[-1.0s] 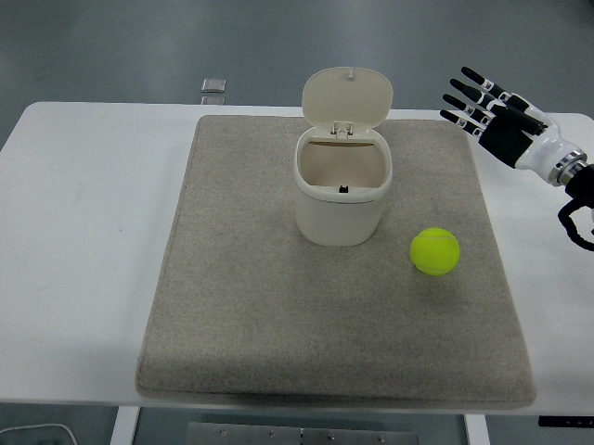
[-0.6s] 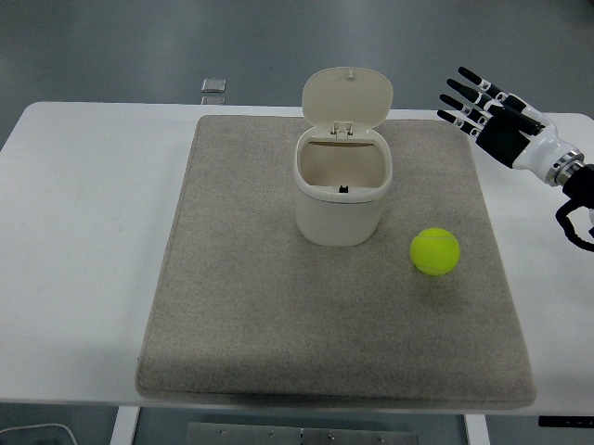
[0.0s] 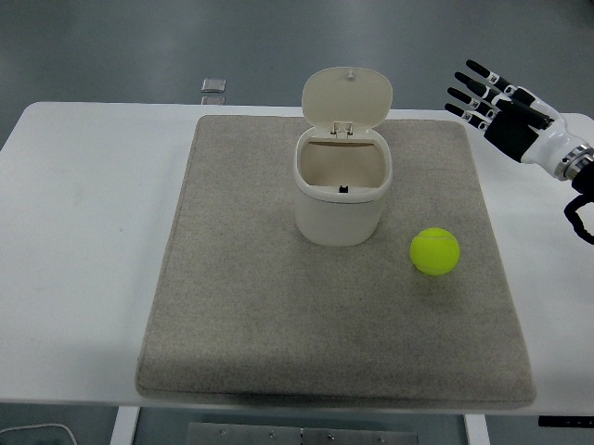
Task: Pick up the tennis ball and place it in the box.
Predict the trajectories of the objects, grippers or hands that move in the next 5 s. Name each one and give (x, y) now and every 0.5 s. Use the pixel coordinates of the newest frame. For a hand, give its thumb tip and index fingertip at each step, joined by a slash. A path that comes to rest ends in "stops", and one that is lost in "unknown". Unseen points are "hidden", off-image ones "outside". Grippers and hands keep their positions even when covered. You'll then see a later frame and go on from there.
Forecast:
yellow tennis ball: (434, 251) (434, 251) (434, 251) (434, 251) (434, 251) (434, 251) (435, 251) (436, 251) (440, 229) (422, 182) (380, 151)
black and white robot hand: (497, 103)/(467, 62) (513, 100)/(479, 55) (465, 128)/(466, 86) (458, 199)/(434, 142) (451, 251)/(413, 195) (447, 271)/(407, 216) (444, 278)/(406, 228) (441, 274)/(408, 233) (444, 251)/(413, 212) (428, 206)/(395, 162) (384, 176)/(353, 128)

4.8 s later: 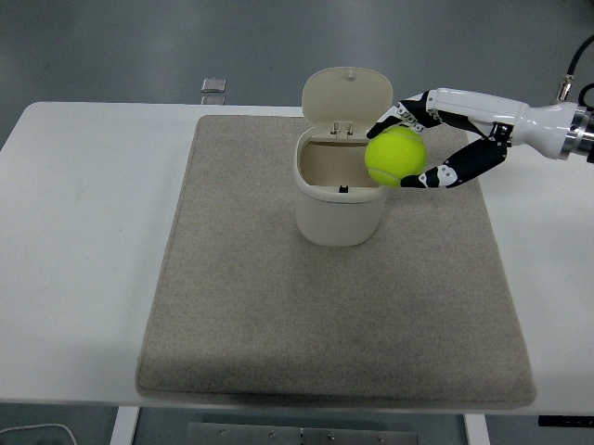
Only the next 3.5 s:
yellow tennis ball: (395, 157) (356, 141) (356, 151) (355, 163) (353, 179) (350, 184) stops
black and white robot hand: (401, 182)/(368, 135) (358, 166)/(330, 118) (357, 174)/(331, 128) (359, 182)/(332, 131) (375, 185)/(343, 116) (419, 178)/(388, 110) (453, 143)/(440, 93) (485, 119)/(466, 77)

